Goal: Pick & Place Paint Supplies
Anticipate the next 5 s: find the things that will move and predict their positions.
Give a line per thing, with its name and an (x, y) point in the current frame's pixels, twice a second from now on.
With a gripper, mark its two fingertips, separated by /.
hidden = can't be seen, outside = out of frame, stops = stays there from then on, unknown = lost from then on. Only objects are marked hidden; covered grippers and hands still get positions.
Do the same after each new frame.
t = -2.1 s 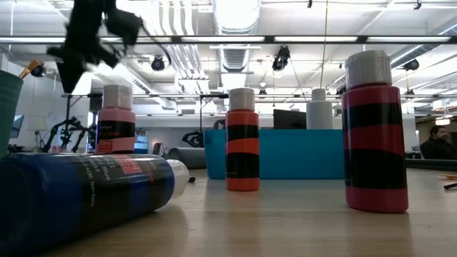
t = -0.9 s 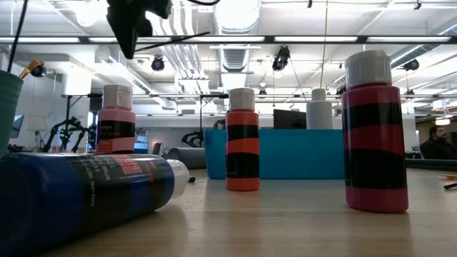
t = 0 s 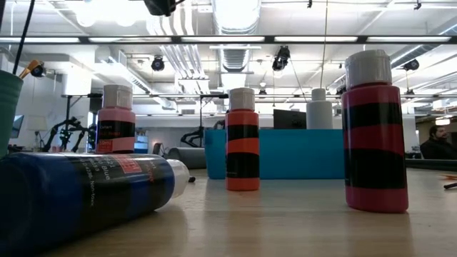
thin black paintbrush: (182, 1) hidden (191, 4) stops
robot's left gripper: (164, 12)/(164, 12) outside (160, 18)/(160, 18) (161, 19)/(161, 19) (163, 18)/(163, 18) (167, 18)/(167, 18) (167, 17)/(167, 17) (167, 17)/(167, 17) (167, 17)/(167, 17) (167, 17)/(167, 17) (167, 21)/(167, 15)

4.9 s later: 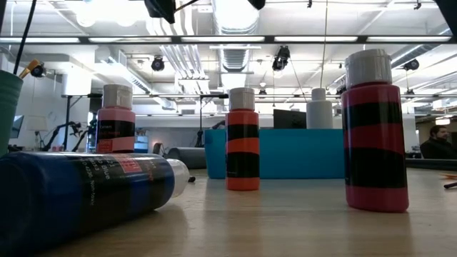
robot's left gripper: (168, 20)/(168, 15) outside outside outside outside outside outside outside outside outside outside

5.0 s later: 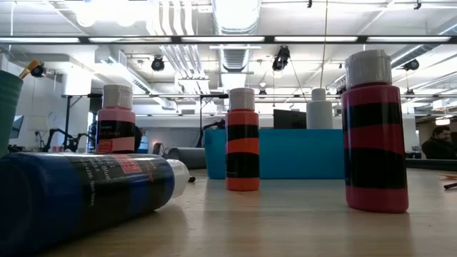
thin black paintbrush: hidden hidden hidden hidden hidden (124, 2) hidden hidden hidden hidden (5, 25)
robot's right gripper: outside outside outside (236, 2)/outside (253, 11)/(253, 9) outside outside outside outside outside (294, 4)/(301, 4)

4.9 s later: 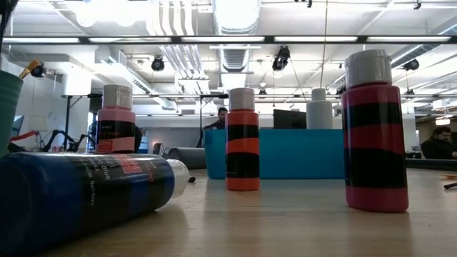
thin black paintbrush: (4, 21) (13, 40) (11, 60) (8, 74) (6, 85) (7, 90) stops
robot's left gripper: outside (36, 13)/(36, 11) (28, 38)/(28, 37) (23, 54)/(22, 53) (17, 65)/(16, 63) (6, 66)/outside outside outside (80, 26)/(72, 19) (107, 61)/(97, 57) (105, 83)/(92, 80)
robot's right gripper: (295, 2)/(301, 2) (292, 7)/(300, 6) (290, 8)/(300, 8) (290, 8)/(301, 8) (289, 9)/(302, 8) (288, 9)/(303, 7) (286, 8)/(303, 7) (277, 4)/(297, 5) (276, 5)/(296, 7) (277, 6)/(293, 8) (280, 8)/(294, 10)

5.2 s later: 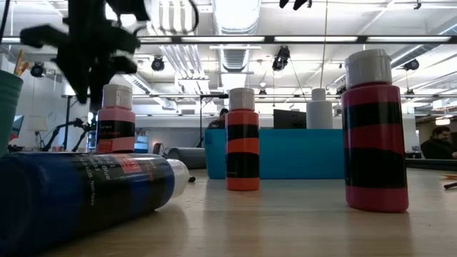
robot's left gripper: (96, 104)/(83, 101) (99, 129)/(85, 127) (104, 117)/(92, 115) (117, 116)/(106, 114) (116, 136)/(103, 134) (102, 149)/(87, 146) (106, 150)/(91, 148) (102, 156)/(87, 154) (102, 161)/(86, 159) (99, 170)/(83, 170) (98, 171)/(92, 171)

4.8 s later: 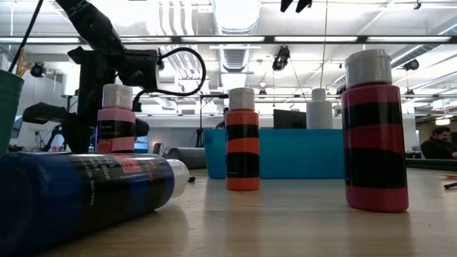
thin black paintbrush: hidden hidden (149, 68) (167, 30) (180, 5) (184, 4) hidden hidden hidden (216, 3) hidden
robot's left gripper: (99, 171)/(86, 171) (98, 169)/(97, 169) (116, 99)/(116, 99) (148, 23)/(148, 22) (150, 18)/(150, 18) (158, 10)/(158, 10) (176, 6)/(175, 5) outside outside (183, 0)/outside outside
robot's right gripper: (282, 13)/(296, 13) (282, 13)/(298, 13) (281, 12)/(295, 12) outside outside outside outside outside outside outside outside

